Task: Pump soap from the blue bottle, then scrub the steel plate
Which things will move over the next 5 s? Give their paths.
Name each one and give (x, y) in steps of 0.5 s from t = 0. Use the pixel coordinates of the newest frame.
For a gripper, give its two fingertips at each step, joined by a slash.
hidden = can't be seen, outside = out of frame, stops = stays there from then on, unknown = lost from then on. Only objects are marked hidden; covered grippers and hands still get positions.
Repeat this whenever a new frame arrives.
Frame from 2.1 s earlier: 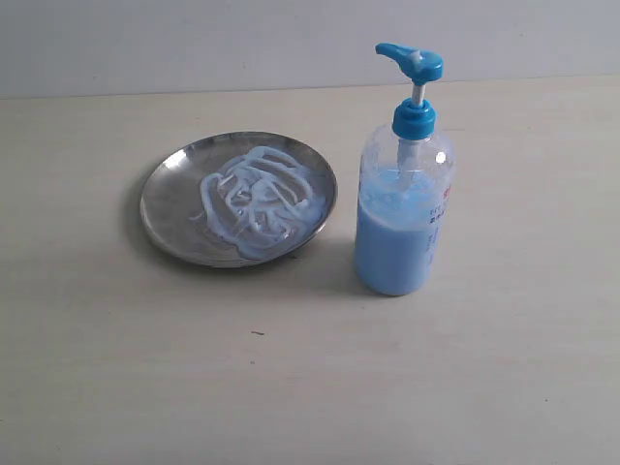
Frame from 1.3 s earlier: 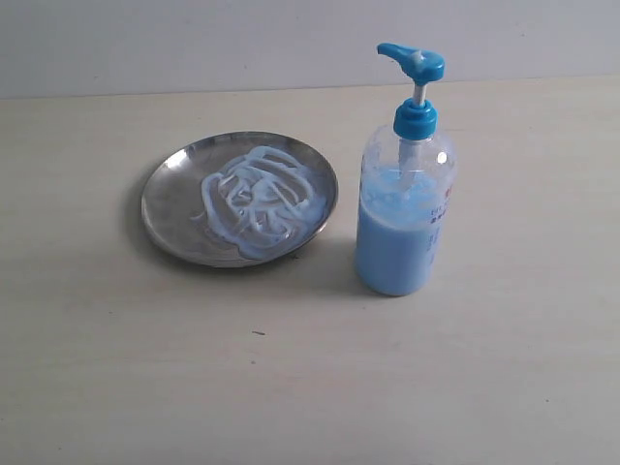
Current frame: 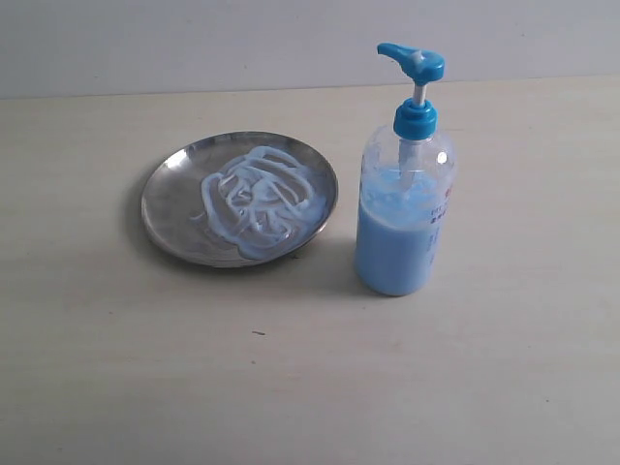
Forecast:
robot's right gripper: outside outside outside outside (490, 241)/(565, 212) (434, 298)/(517, 266) (425, 269)/(513, 231) (390, 241)/(483, 202) (359, 234)/(452, 205) (348, 212)/(440, 191) (342, 198)/(433, 181)

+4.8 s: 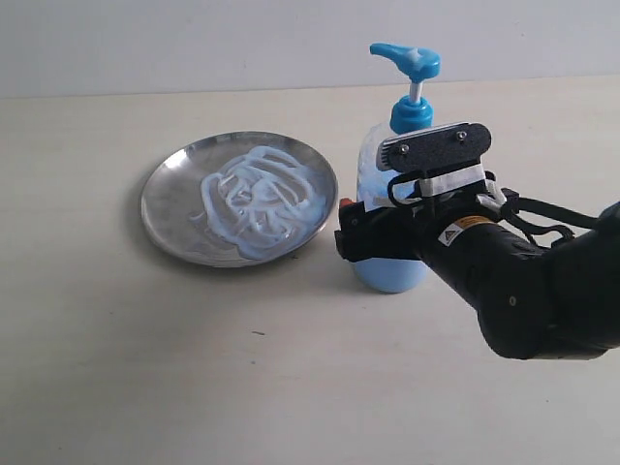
blue soap pump bottle: (400, 190) (402, 183) (385, 185) (376, 187) (376, 157) (372, 142) (362, 149) (356, 152) stops
robot's right gripper: (343, 208)/(433, 187) (355, 197)/(432, 184) (336, 201)/(411, 180) (335, 209)/(406, 173) (339, 187)/(406, 147) (339, 162)/(403, 125) (323, 180)/(382, 143) (320, 178)/(379, 141) (318, 179)/(377, 140) (318, 178)/(377, 139) (315, 177)/(373, 137)

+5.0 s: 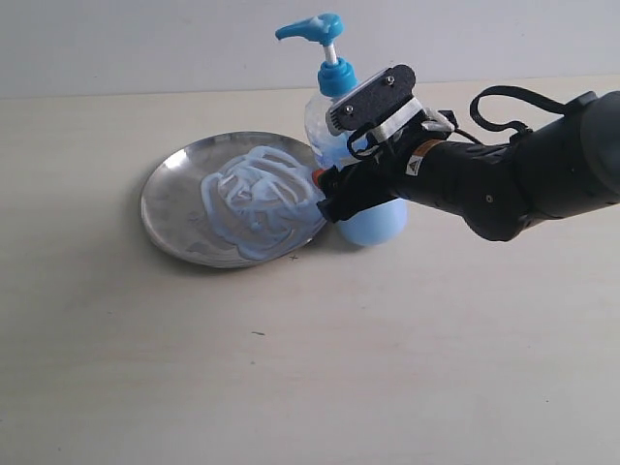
robot's left gripper: outside outside outside outside outside outside outside outside outside outside (310, 11)/(311, 11)

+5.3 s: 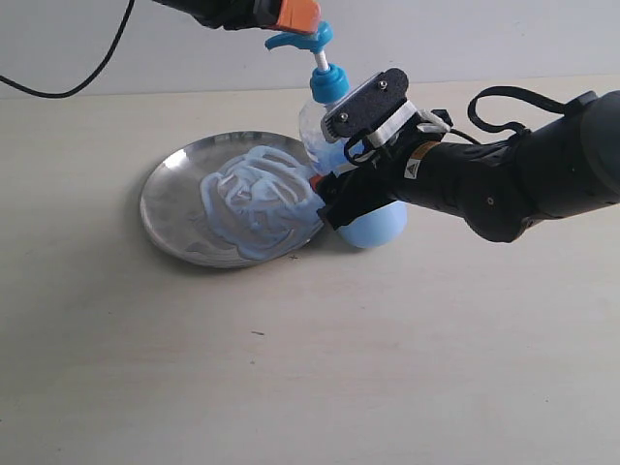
robot's left gripper: (320, 14)/(320, 14) (315, 2)/(315, 2) (320, 11)/(321, 11) (324, 14)/(325, 14) (329, 13)/(330, 13) (322, 10)/(323, 10) (326, 19)/(327, 19) (330, 22)/(331, 22) (326, 30)/(327, 30) (323, 45)/(324, 45) (312, 144)/(313, 145)

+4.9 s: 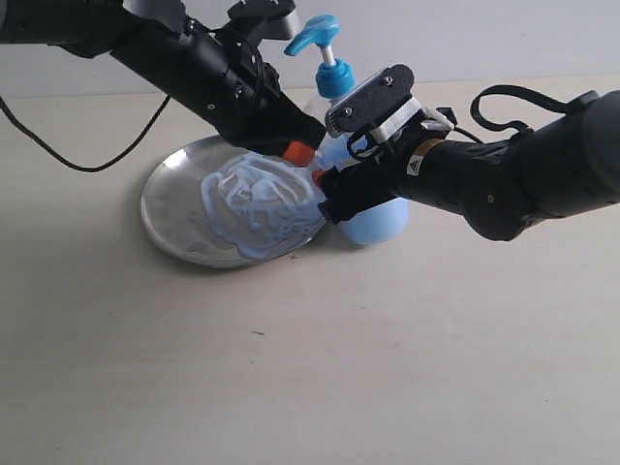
robot's left gripper: (313, 155)/(313, 155) (255, 53)/(256, 54) outside (330, 31)/(331, 31) (287, 27)/(288, 27) outside (334, 4)/(335, 4) (335, 8)/(336, 8) (341, 17)/(342, 17) (346, 27)/(347, 27) (343, 35)/(344, 35)

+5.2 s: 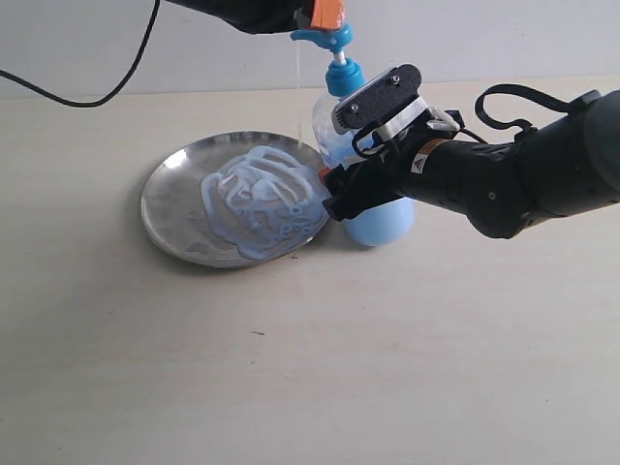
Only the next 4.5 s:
blue soap pump bottle: (359, 151) (359, 151) (358, 142) (361, 130) (384, 136) (406, 143) (418, 146) (422, 147) stops
robot's left gripper: (350, 38)/(351, 38) (351, 37)/(352, 37) outside outside outside outside outside outside outside (235, 108)/(236, 108)
robot's right gripper: (320, 177)/(377, 136) (321, 176)/(379, 137) (318, 178)/(374, 135) (322, 151)/(384, 111) (354, 131)/(423, 111) (373, 165)/(438, 142) (370, 163)/(434, 141) (372, 135)/(452, 113) (396, 115)/(486, 94) (567, 187)/(595, 178)

